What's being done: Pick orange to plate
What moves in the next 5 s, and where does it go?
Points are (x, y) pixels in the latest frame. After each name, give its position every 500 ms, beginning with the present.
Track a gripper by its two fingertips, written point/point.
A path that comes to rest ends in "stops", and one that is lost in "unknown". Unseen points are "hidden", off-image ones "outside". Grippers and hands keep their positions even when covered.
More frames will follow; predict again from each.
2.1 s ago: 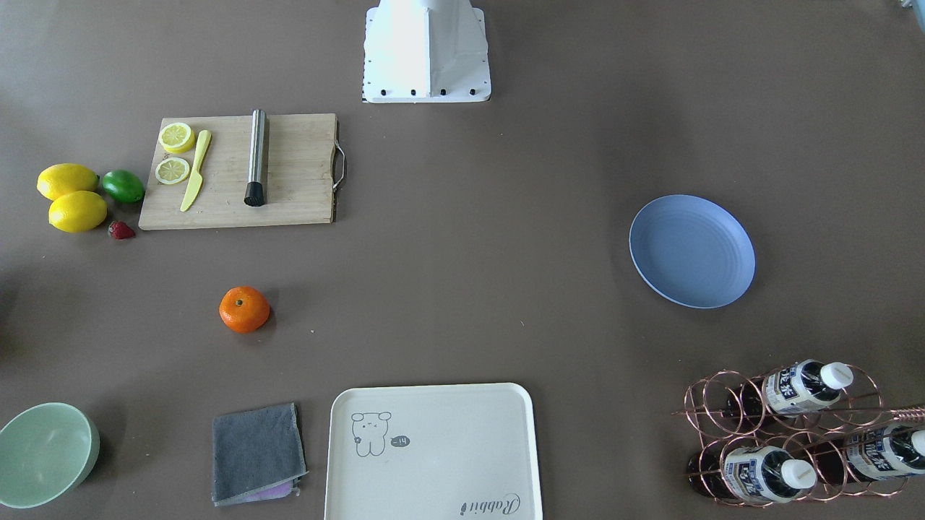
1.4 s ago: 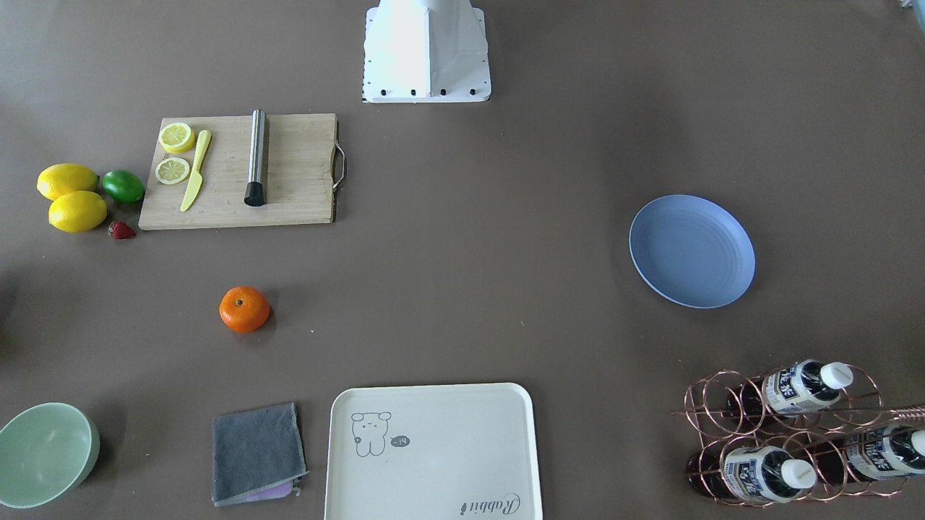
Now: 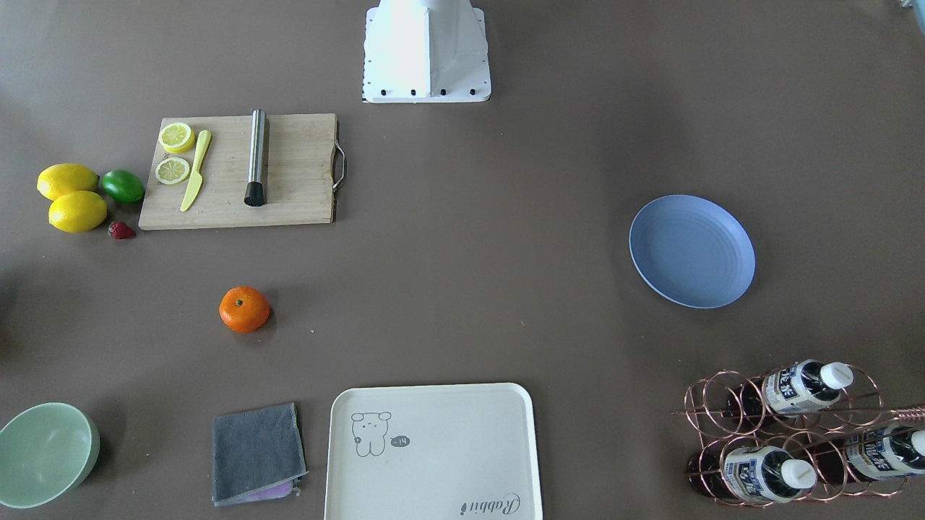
robot's left gripper: outside outside outside outside outside outside outside outside outside/(887, 201) (843, 231)/(799, 219) (772, 243)/(732, 234)

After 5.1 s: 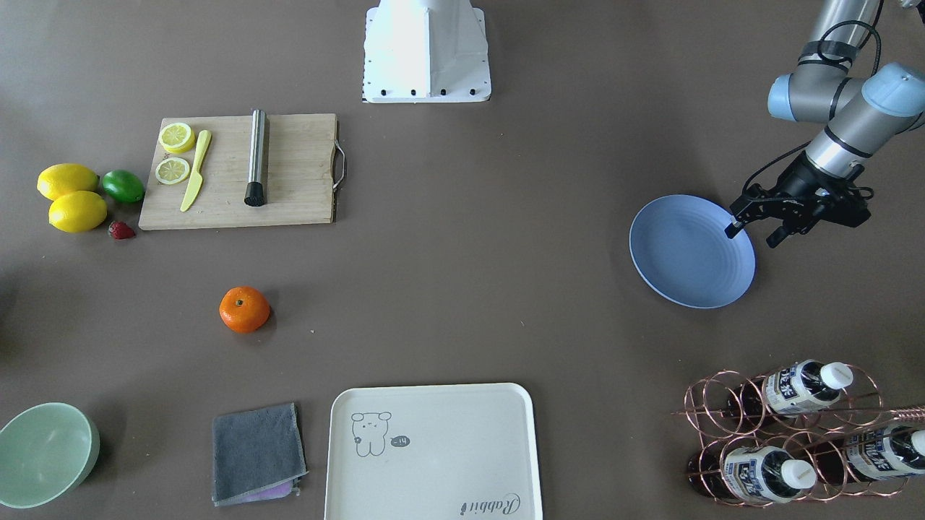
blue plate: (691, 251) (683, 246) (675, 240) (660, 242) (613, 244) (527, 237) (441, 230) (426, 228) stops
robot's left gripper: (767, 245)/(727, 237) (759, 250)/(724, 242) (731, 247)/(726, 246) (721, 247)/(720, 247) (680, 259)/(679, 259) (576, 251)/(574, 251) (501, 234)/(499, 233) (480, 227)/(478, 227) (482, 230)/(475, 229) (506, 230)/(462, 223) (523, 242)/(475, 232)
robot's right gripper: outside outside outside outside outside outside (105, 257)/(48, 251) (162, 261)/(107, 255) (191, 270)/(136, 263) (222, 299)/(167, 292) (259, 311)/(208, 304)

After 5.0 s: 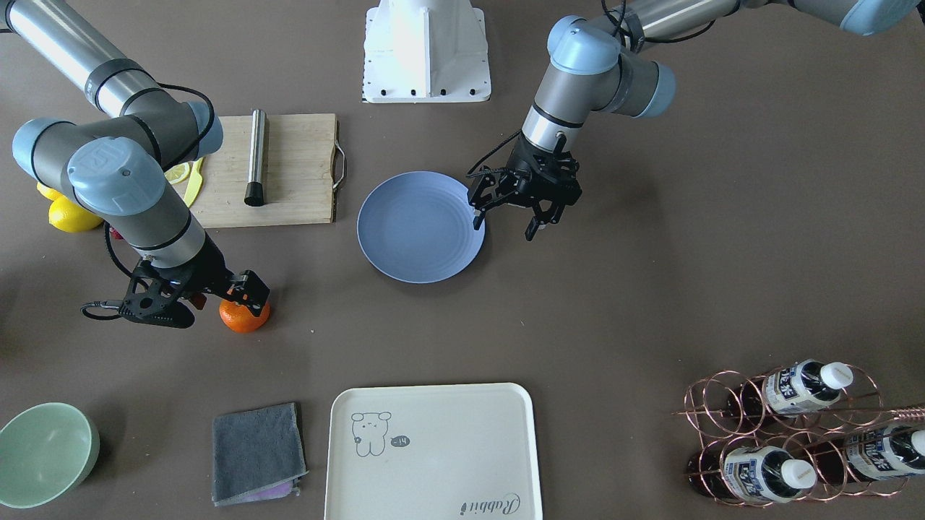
orange: (244, 309) (243, 312) (242, 314) (289, 286) (349, 249) (384, 231) (402, 226) (418, 221) stops
robot's left gripper: (522, 241)/(473, 231) (528, 245)/(480, 236) (527, 244)/(479, 234) (576, 255)/(527, 240) (665, 251)/(612, 231) (727, 250)/(672, 234) (744, 252)/(689, 237) (745, 253)/(691, 238) (745, 252)/(690, 237) (750, 243)/(696, 227) (832, 230)/(772, 215)
robot's right gripper: (257, 311)/(205, 305) (273, 308)/(222, 302) (266, 312)/(225, 308) (288, 290)/(246, 286) (362, 251)/(320, 248) (421, 220)/(382, 219) (434, 222)/(396, 221) (437, 221)/(400, 220) (449, 219)/(401, 215) (403, 192)/(346, 186) (193, 215)/(124, 214)

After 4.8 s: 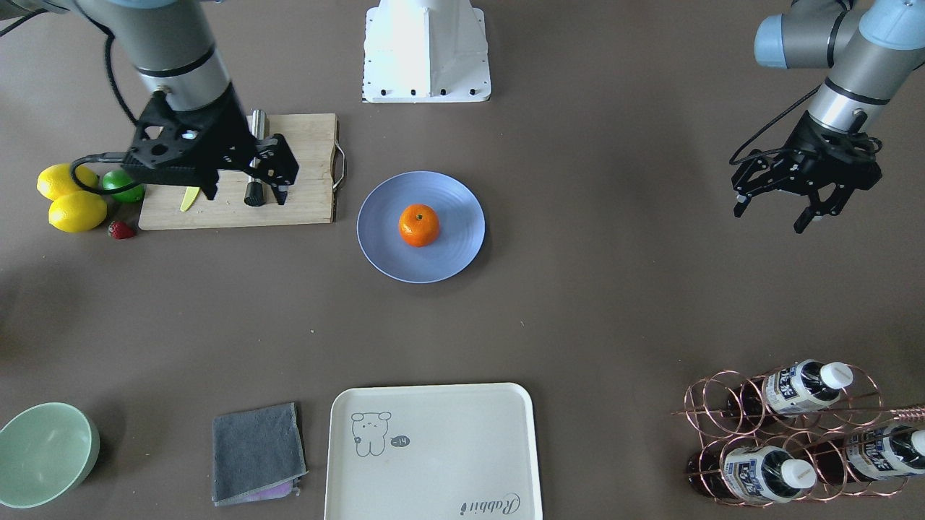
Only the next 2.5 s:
robot's left gripper: (791, 232)/(735, 217) outside/(867, 211) outside outside stops
robot's right gripper: (281, 201)/(217, 197) (36, 228)/outside outside outside outside outside

